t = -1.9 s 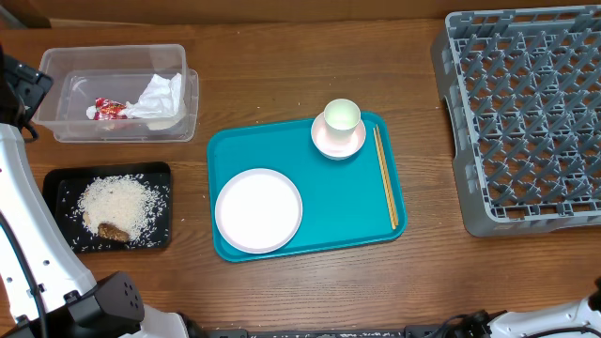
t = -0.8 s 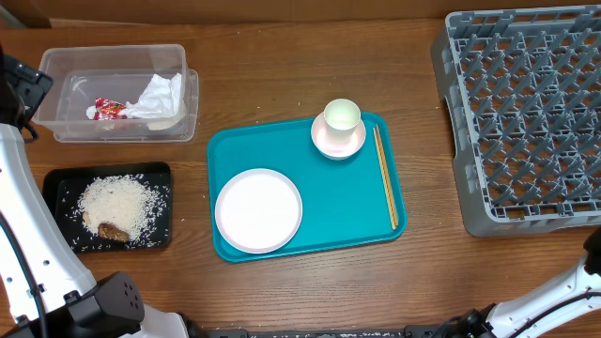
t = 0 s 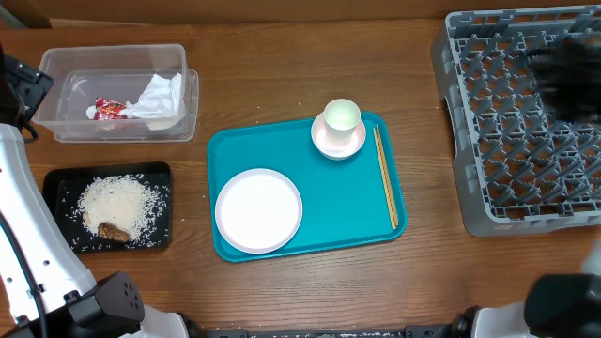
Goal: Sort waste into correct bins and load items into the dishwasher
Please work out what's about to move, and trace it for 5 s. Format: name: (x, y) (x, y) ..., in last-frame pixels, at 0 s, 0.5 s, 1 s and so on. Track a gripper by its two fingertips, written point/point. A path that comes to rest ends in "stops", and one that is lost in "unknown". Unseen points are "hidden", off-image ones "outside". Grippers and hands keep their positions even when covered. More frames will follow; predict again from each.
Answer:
pale green cup: (342, 118) (342, 118) hidden hidden hidden (592, 26) hidden (598, 49) (599, 52) (599, 54) hidden
robot's right gripper: (512, 58)/(530, 84) (329, 101)/(360, 99) (325, 116)/(340, 113) (324, 125)/(337, 123) (333, 91)/(333, 91) (557, 7)/(557, 8) outside outside outside outside outside

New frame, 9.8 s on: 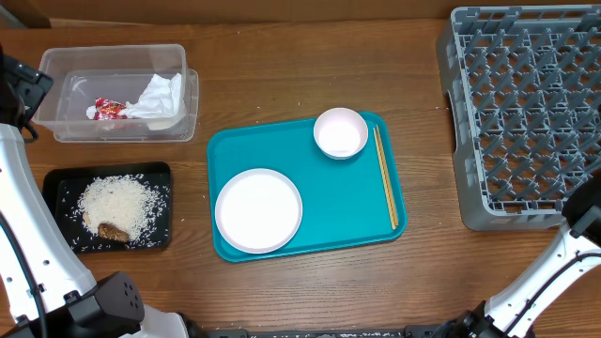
robot's right gripper: outside outside outside outside outside outside outside outside outside (467, 68)/(505, 87) (392, 154)/(429, 158)

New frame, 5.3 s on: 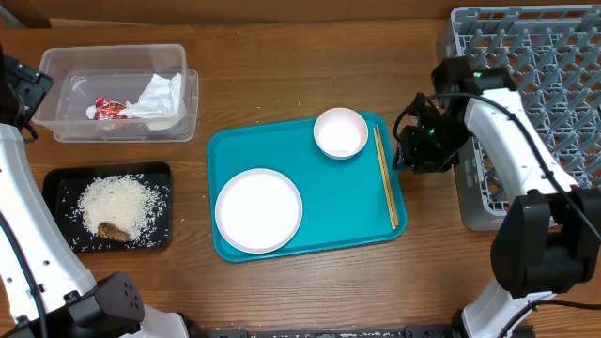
wooden chopstick: (384, 178) (384, 178) (384, 178) (384, 178) (384, 175) (385, 164) (409, 141) (453, 106) (498, 71) hidden hidden
robot's right gripper: (393, 168)/(411, 171) (377, 182)/(396, 181) (371, 175)/(387, 173) (370, 175)/(385, 174) (372, 182)/(386, 181) (384, 188)/(384, 188) (421, 97)/(422, 97) (518, 66)/(518, 66) (498, 75)/(500, 75) (477, 91)/(491, 92) (418, 121)/(433, 123)

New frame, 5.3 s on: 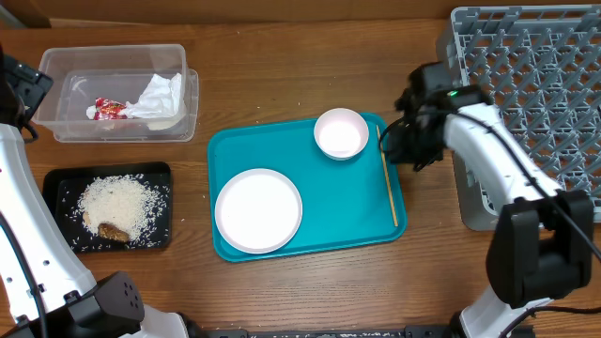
wooden chopstick: (387, 176) (387, 176) (387, 176) (384, 176) (397, 164) (471, 105) (517, 62) (499, 73) (480, 103) (476, 109) (476, 109)
robot's right gripper: (387, 159)/(402, 159) (380, 177)/(395, 176) (378, 180)/(392, 180) (382, 180)/(387, 180) (392, 181)/(393, 181) (474, 70)/(474, 70) (529, 48)/(529, 48) (491, 78)/(495, 77) (477, 92)/(487, 92) (354, 82)/(384, 74) (299, 127)/(331, 118)

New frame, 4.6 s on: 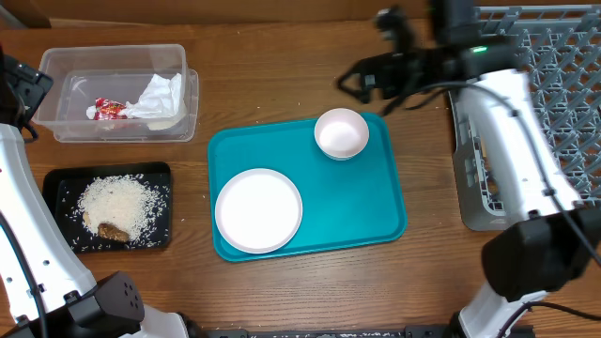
small pink bowl: (340, 133) (340, 133) (340, 133) (358, 111) (388, 75) hidden hidden (593, 110) (588, 112) (592, 129) (596, 146)
robot's right gripper: (330, 89)/(360, 78) (304, 132)/(335, 125) (313, 146)/(326, 143) (318, 148)/(319, 148) (336, 90)/(336, 90) (599, 37)/(599, 37) outside outside outside outside outside

